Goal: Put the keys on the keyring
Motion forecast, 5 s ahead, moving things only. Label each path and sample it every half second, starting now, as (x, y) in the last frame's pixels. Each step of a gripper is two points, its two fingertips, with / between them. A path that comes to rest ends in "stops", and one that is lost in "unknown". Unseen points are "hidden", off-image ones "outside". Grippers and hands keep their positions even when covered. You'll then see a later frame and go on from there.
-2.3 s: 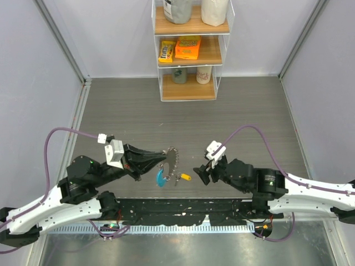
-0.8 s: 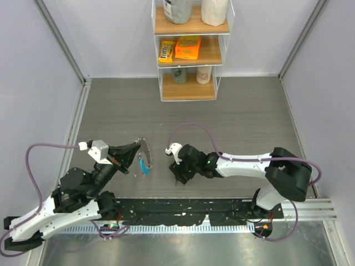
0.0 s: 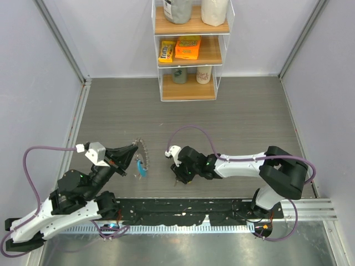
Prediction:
large keyring with blue tag: (141, 157) (143, 158) (149, 159) (158, 160) (167, 160) (171, 167) (172, 169) stops
key with yellow tag: (183, 179) (184, 180) (185, 175) (184, 172) (180, 165) (180, 161) (182, 162) hidden hidden hidden (181, 161)
robot's left gripper: (137, 145)/(137, 145) (137, 145)/(137, 145) (146, 147)/(146, 147) (155, 147)/(155, 147) (163, 149)/(163, 149) (169, 157)/(169, 158) (172, 158)/(172, 159) stops
robot's right gripper: (178, 179)/(181, 175) (183, 177)/(183, 176) (187, 171)/(187, 171) (188, 169)/(188, 168) (181, 160)/(181, 160) (178, 158)/(178, 158) (175, 159)/(175, 159) stops

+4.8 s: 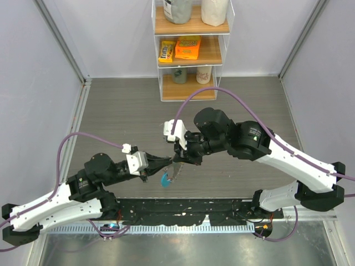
large keyring with blue tag: (172, 171) (171, 171) (170, 171) (169, 174) (169, 181) (168, 185) (168, 183) (166, 183) (165, 185) (167, 186) (173, 192)
key with yellow tag: hidden (181, 161) (181, 162) (179, 166) (172, 173) (170, 178) (169, 178) (169, 179) (169, 181) (170, 183) (175, 189)
robot's left gripper: (173, 161)/(173, 161) (173, 161)/(173, 162) (172, 162)/(172, 162) (170, 162)/(170, 162) (168, 167)/(168, 167) (167, 172)/(167, 172) (167, 172)/(167, 172) (167, 172)/(167, 172) (166, 172)/(166, 172) (166, 172)/(166, 172) (158, 171)/(157, 184)
robot's right gripper: (174, 159)/(174, 159) (174, 158)/(174, 158) (174, 158)/(174, 158) (175, 158)/(175, 158) (178, 159)/(182, 152) (182, 162)/(184, 149) (173, 180)/(171, 167) (171, 177)/(170, 167) (167, 173)/(167, 172) (168, 174)/(168, 174) (175, 180)/(175, 179)

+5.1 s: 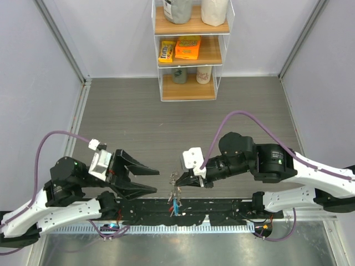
large keyring with blue tag: (175, 193) (168, 197) (162, 199) (162, 199) (163, 194) (166, 185) (168, 182) (167, 182) (164, 185) (164, 188) (163, 191)
key with yellow tag: (177, 190) (171, 195) (167, 194) (165, 196) (165, 193) (165, 186) (167, 182) (166, 182) (166, 181) (167, 185) (167, 187)
robot's left gripper: (159, 173)/(157, 189) (164, 181)/(162, 195) (161, 187)/(161, 195) (161, 191)/(161, 192) (161, 189)/(161, 189) (161, 182)/(161, 182) (163, 179)/(163, 179) (162, 178)/(162, 178) (161, 178)/(161, 178) (161, 178)/(160, 178) (160, 179)/(160, 183)
robot's right gripper: (176, 184)/(176, 183) (171, 190)/(171, 189) (165, 190)/(165, 189) (164, 190)/(163, 190) (164, 191)/(164, 189) (174, 192)/(172, 179) (170, 186)/(168, 175) (168, 182)/(167, 174) (164, 182)/(163, 176) (162, 180)/(162, 179) (162, 181)/(162, 180)

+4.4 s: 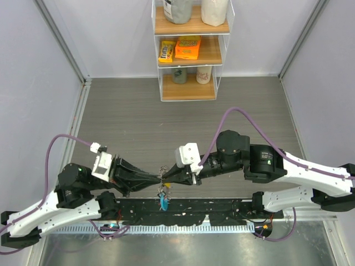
large keyring with blue tag: (164, 188) (163, 190) (161, 196) (161, 201) (154, 201) (155, 201) (157, 199) (157, 194) stops
key with yellow tag: (167, 185) (166, 187) (168, 191) (170, 195) (165, 195) (163, 195) (162, 193) (160, 188) stops
robot's left gripper: (161, 178)/(161, 178) (160, 179)/(160, 181) (158, 179)/(157, 189) (157, 181)/(157, 190) (157, 183)/(157, 191) (157, 188)/(157, 188) (158, 186)/(158, 186) (157, 182)/(157, 182) (156, 180)/(156, 180) (155, 182)/(155, 182) (153, 180)/(153, 180)
robot's right gripper: (162, 181)/(162, 178) (162, 180)/(162, 180) (166, 186)/(165, 185) (165, 190)/(165, 189) (158, 190)/(158, 190) (158, 190)/(158, 190) (161, 192)/(159, 184) (163, 188)/(162, 178) (161, 183)/(161, 179) (162, 184)/(161, 184) (164, 190)/(163, 179)

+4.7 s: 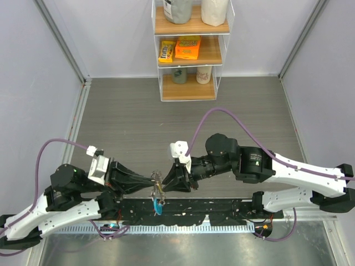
large keyring with blue tag: (158, 192) (157, 192) (156, 192) (153, 192) (151, 197) (155, 204) (156, 206) (157, 207) (157, 208) (156, 206) (156, 203)
key with yellow tag: (160, 188) (159, 188) (157, 188) (156, 188) (159, 192) (163, 198) (164, 201) (164, 201) (164, 201) (163, 199) (161, 196)
robot's left gripper: (154, 181)/(154, 181) (153, 180)/(153, 180) (152, 180)/(152, 180) (152, 180)/(152, 180) (153, 180)/(152, 181) (152, 182)/(150, 196) (156, 185)/(154, 198) (157, 190)/(157, 194) (158, 194)/(158, 194) (155, 191)/(155, 191) (157, 188)/(157, 188)
robot's right gripper: (163, 189)/(162, 184) (162, 185)/(161, 174) (157, 184)/(156, 176) (153, 184)/(152, 177) (154, 184)/(153, 184) (159, 195)/(159, 195) (159, 196)/(159, 195) (158, 196)/(158, 195) (159, 195)/(159, 195) (160, 193)/(159, 187) (160, 190)/(159, 180)

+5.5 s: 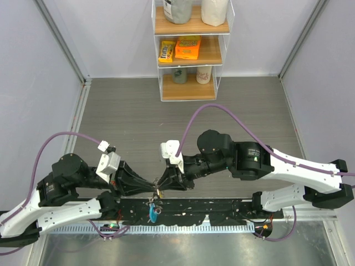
key with yellow tag: (159, 193) (158, 192) (157, 190) (158, 190) (156, 189) (156, 188) (160, 192) (164, 196) (166, 197) (165, 197) (161, 192)
robot's right gripper: (159, 188)/(158, 184) (159, 189)/(159, 189) (159, 192)/(158, 189) (161, 188)/(159, 179) (157, 189)/(156, 180) (155, 190)/(154, 182) (155, 187)/(155, 186) (158, 191)/(158, 191) (162, 192)/(161, 191) (161, 192)/(160, 192) (160, 194)/(159, 188)

